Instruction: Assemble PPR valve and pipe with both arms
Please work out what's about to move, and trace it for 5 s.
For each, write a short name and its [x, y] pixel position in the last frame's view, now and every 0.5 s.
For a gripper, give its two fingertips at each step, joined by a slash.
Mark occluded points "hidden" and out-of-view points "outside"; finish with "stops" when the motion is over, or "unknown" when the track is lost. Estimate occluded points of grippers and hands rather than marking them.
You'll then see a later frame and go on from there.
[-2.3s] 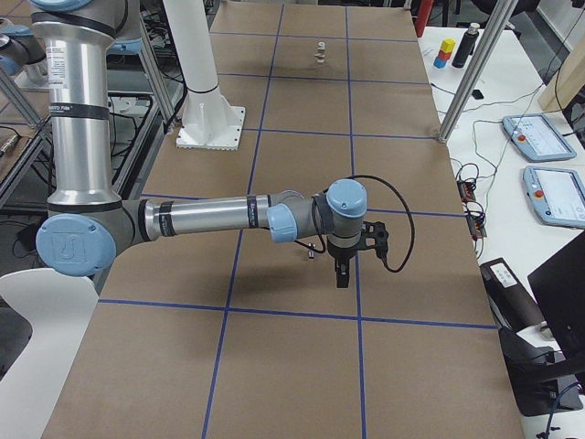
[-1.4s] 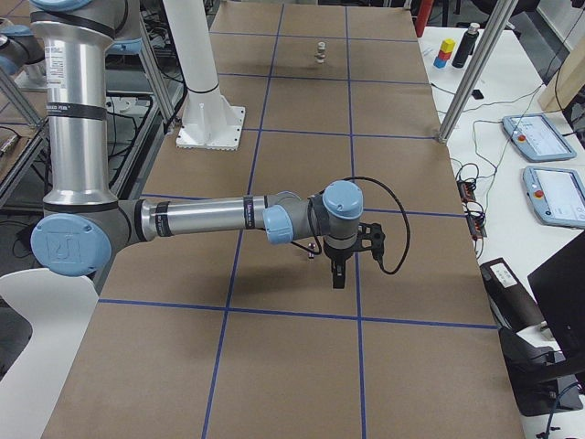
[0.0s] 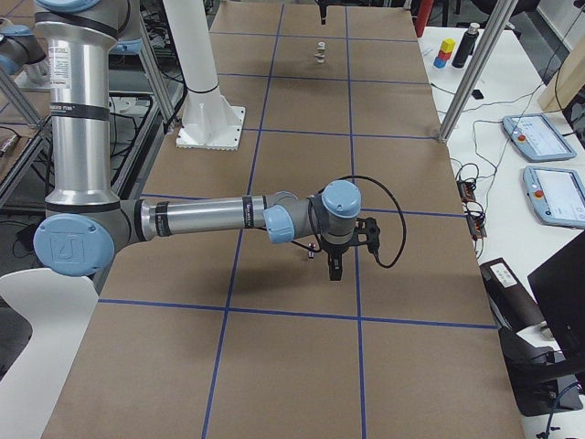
white and brass PPR valve: [321, 52] [321, 52] [321, 52] [321, 52] [320, 53] [323, 64] [330, 86] [338, 108] [339, 114] [340, 119] [342, 124]
robot's left gripper: [322, 18]/[323, 26] [321, 31]/[321, 39] [321, 38]/[321, 47] [322, 43]/[321, 51] [321, 47]/[320, 51] [323, 47]/[324, 50] [329, 72]/[329, 76] [338, 101]/[339, 106] [342, 117]/[343, 122] stops

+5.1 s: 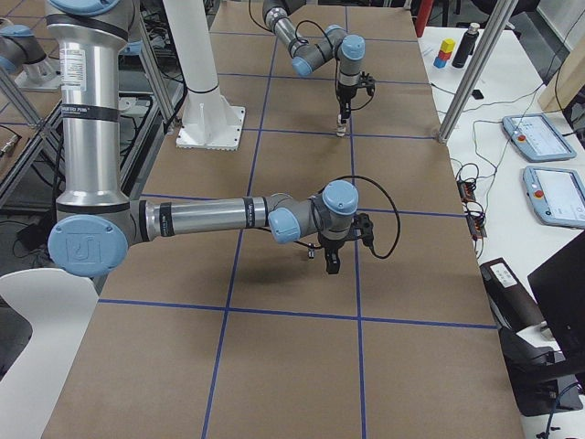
short metal pipe fitting: [311, 252] [311, 252] [311, 252] [311, 252] [311, 252] [311, 252] [311, 252] [311, 252] [311, 251] [313, 246] [329, 217]
robot's left gripper: [341, 119]/[342, 124] [341, 118]/[342, 124] [341, 114]/[343, 126] [341, 107]/[344, 120] [325, 80]/[326, 90] [319, 67]/[319, 76] [319, 67]/[318, 76] [319, 66]/[318, 76] [319, 66]/[318, 76] [319, 65]/[318, 75] [324, 55]/[322, 64]
robot's right gripper: [326, 243]/[330, 270] [326, 243]/[330, 270] [326, 243]/[330, 270] [326, 242]/[331, 268] [322, 236]/[328, 261] [315, 231]/[322, 254] [310, 233]/[317, 254] [310, 238]/[315, 254] [310, 244]/[313, 253] [312, 240]/[314, 247] [328, 214]/[329, 220]

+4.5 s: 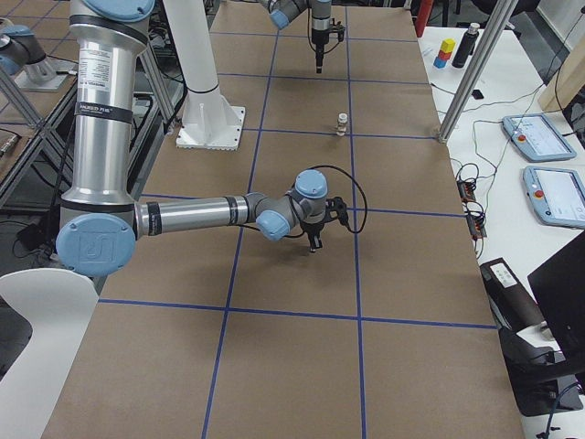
short metal pipe fitting: [313, 246] [330, 216] [342, 161] [343, 124] [343, 109] stops
robot's left gripper: [319, 65]/[318, 75] [324, 54]/[322, 63] [328, 33]/[323, 41] [326, 23]/[322, 31] stops
robot's right gripper: [312, 240]/[314, 246] [329, 212]/[330, 218] [343, 152]/[343, 157] [344, 114]/[343, 119] [345, 102]/[343, 107] stops

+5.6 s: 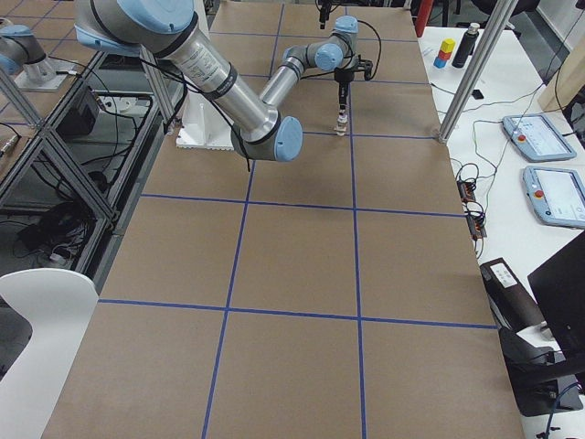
robot's right gripper: [343, 105]/[342, 109] [343, 106]/[343, 110] [343, 106]/[343, 110] [343, 107]/[342, 111] [343, 108]/[343, 112] [344, 109]/[343, 113] [343, 108]/[343, 113] [344, 107]/[343, 114] [344, 107]/[343, 115] [345, 100]/[344, 112] [346, 117]/[346, 134]

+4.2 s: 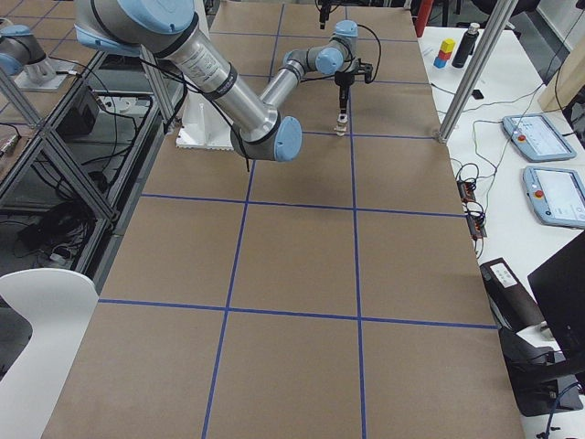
robot's left gripper: [326, 22]/[322, 31] [326, 22]/[322, 30] [328, 18]/[323, 27] [331, 5]/[326, 13] outside/[327, 4] outside outside outside outside stops
robot's right gripper: [344, 105]/[343, 113] [346, 103]/[345, 118] [347, 139]/[349, 157] [346, 197]/[353, 218] [337, 237]/[344, 262] [337, 241]/[342, 267] [330, 247]/[334, 274] [335, 246]/[338, 275] [334, 242]/[336, 271] [331, 243]/[333, 272] [325, 249]/[326, 278]

